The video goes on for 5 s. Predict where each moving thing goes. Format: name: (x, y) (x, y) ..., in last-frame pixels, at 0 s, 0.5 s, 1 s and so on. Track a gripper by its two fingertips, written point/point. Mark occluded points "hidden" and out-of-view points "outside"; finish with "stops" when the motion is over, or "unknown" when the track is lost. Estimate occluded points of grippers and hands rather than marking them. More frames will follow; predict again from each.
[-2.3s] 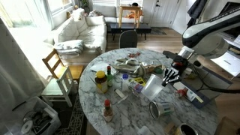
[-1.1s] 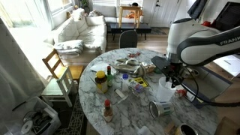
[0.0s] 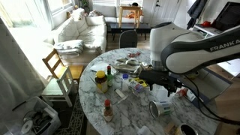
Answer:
open tin can: (161, 109) (161, 109) (161, 109) (159, 108) (158, 108) (156, 105) (154, 98) (162, 89) (170, 81) (170, 78) (170, 76)
gripper: (168, 95)/(152, 90) (173, 101)/(155, 99) (172, 104)/(155, 106) (168, 107)/(156, 110) (163, 109)/(160, 110) (162, 106)/(161, 106) (164, 100)/(163, 100) (176, 95)/(175, 95) (181, 84)/(180, 84) (186, 77)/(184, 77) (180, 79)/(178, 79)

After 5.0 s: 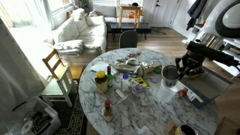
translucent plastic container: (167, 90) (168, 91) (168, 91) (170, 88) (172, 84) (175, 80) (181, 75) (189, 71) (197, 66) (196, 71) (190, 74)
open tin can: (170, 76) (169, 86) (169, 89) (170, 87) (173, 82) (175, 78) (182, 74) (189, 70) (197, 65) (196, 69) (191, 73)
gripper: (180, 79)/(178, 79) (183, 85)/(176, 81) (191, 89)/(176, 82) (186, 94)/(175, 89) (179, 90)/(177, 89) (185, 80)/(184, 79) (186, 78)/(184, 78) (190, 72)/(189, 72) (207, 63)/(206, 62) (205, 70)/(204, 69) (197, 76)/(197, 76)

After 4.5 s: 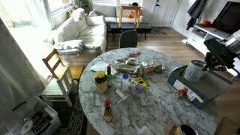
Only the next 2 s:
translucent plastic container: (195, 71) (190, 75) (187, 79) stops
open tin can: (196, 70) (191, 73) (187, 78) stops
gripper: (204, 70)/(204, 70) (197, 77)/(197, 76) (195, 80)/(193, 77) (204, 72)/(196, 63) (224, 65)/(207, 56)

